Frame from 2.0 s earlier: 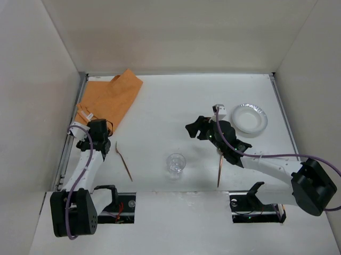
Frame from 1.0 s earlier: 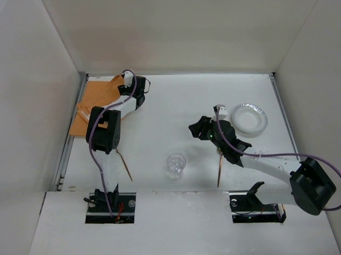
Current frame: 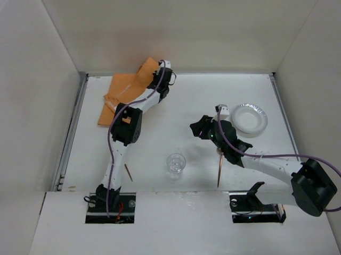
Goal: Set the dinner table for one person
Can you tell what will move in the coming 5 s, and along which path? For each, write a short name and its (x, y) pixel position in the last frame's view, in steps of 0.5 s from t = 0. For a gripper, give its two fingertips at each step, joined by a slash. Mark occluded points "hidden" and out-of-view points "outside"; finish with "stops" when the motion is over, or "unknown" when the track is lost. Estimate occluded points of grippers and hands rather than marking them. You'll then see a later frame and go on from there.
orange cloth placemat: (128, 96) (148, 96) (151, 95) (155, 95) (157, 94) (159, 94) (165, 100) (182, 108) (182, 108) (182, 108) (176, 111)
robot's left gripper: (155, 84)/(157, 85) (172, 93)/(180, 92) (128, 97)/(135, 90) (128, 108)/(134, 102) (131, 103)/(137, 97) (139, 101)/(141, 100) (187, 104)/(189, 105) (195, 116)/(203, 120) (146, 121)/(157, 120) (142, 133)/(145, 131) (133, 134)/(134, 133)
robot's right gripper: (191, 124)/(198, 125) (193, 123)/(200, 123) (191, 125)/(199, 125) (186, 129)/(195, 129) (182, 132)/(191, 131) (182, 132)/(191, 131) (197, 123)/(206, 125) (217, 118)/(226, 124) (214, 124)/(214, 125) (207, 124)/(212, 126) (205, 108)/(206, 109)

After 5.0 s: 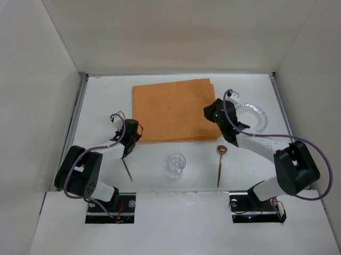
robot's left gripper: (133, 134)/(134, 133) (130, 134)/(132, 133) (125, 135)/(127, 133) (137, 132)/(140, 130) (134, 135)/(137, 133) (137, 133)/(140, 130) (135, 133)/(139, 131) (137, 132)/(141, 128) (141, 131)/(150, 126) (139, 130)/(149, 126) (128, 129)/(136, 123)
robot's right gripper: (205, 108)/(206, 108) (201, 88)/(201, 88) (203, 95)/(203, 96) (207, 79)/(208, 80) (213, 86)/(214, 87) (209, 75)/(210, 75) (209, 89)/(210, 90) (214, 83)/(218, 86) (240, 118)/(241, 119) (258, 126)/(262, 136) (259, 126)/(259, 129)

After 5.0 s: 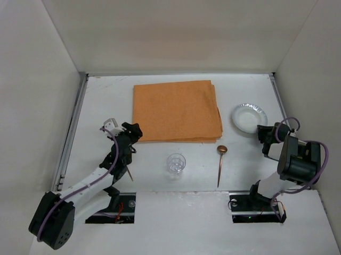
white plate: (249, 118) (248, 114) (189, 96) (174, 106) (174, 107) stops
clear drinking glass: (176, 164) (176, 164) (176, 164) (176, 164) (176, 164) (176, 164) (176, 164) (176, 161) (177, 154) (196, 94) (201, 90)
robot's left gripper: (128, 129)/(137, 123) (128, 131)/(137, 125) (126, 131)/(135, 125) (126, 131)/(135, 125) (127, 131)/(135, 125) (127, 131)/(136, 125) (135, 131)/(139, 129) (135, 131)/(141, 128) (133, 131)/(140, 127) stops
robot's right gripper: (259, 126)/(259, 128) (257, 121)/(257, 121) (202, 97)/(202, 97) (186, 106)/(186, 106) (186, 108)/(186, 109) (189, 110)/(195, 115) (185, 144)/(187, 143) (182, 156)/(187, 153) (184, 147)/(184, 147) (209, 79)/(209, 79) (209, 87)/(209, 87)

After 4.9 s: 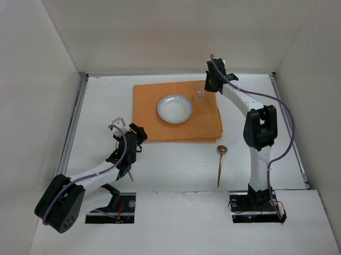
copper spoon: (220, 165) (220, 165) (220, 165) (220, 165) (220, 165) (220, 165) (220, 164) (219, 157) (207, 129) (204, 117) (203, 119)
robot's right gripper: (209, 89)/(209, 89) (213, 86)/(213, 86) (210, 85)/(216, 86) (213, 73)/(221, 75) (218, 110)/(218, 110) (221, 155)/(226, 157) (219, 163)/(222, 164) (220, 160)/(220, 160) (206, 126)/(206, 126) (204, 115)/(204, 115) (203, 117)/(203, 117)

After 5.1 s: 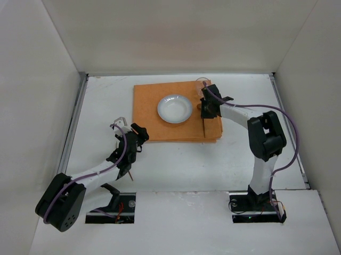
copper fork: (124, 161) (124, 161) (124, 161) (124, 161) (124, 161) (126, 153) (131, 137) (145, 118) stops
robot's left gripper: (135, 133)/(144, 128) (133, 133)/(142, 128) (134, 132)/(137, 130) (117, 161)/(123, 157) (121, 164)/(126, 161) (124, 163)/(126, 162) (132, 133)/(135, 133) (143, 119)/(145, 119) (145, 120)/(147, 120) (145, 121)/(148, 121) (139, 115)/(149, 115)
robot's right gripper: (203, 117)/(204, 117) (204, 113)/(210, 114) (203, 126)/(203, 126) (196, 129)/(198, 129) (195, 129)/(198, 129) (195, 128)/(198, 129) (197, 127)/(200, 128) (198, 127)/(201, 128) stops

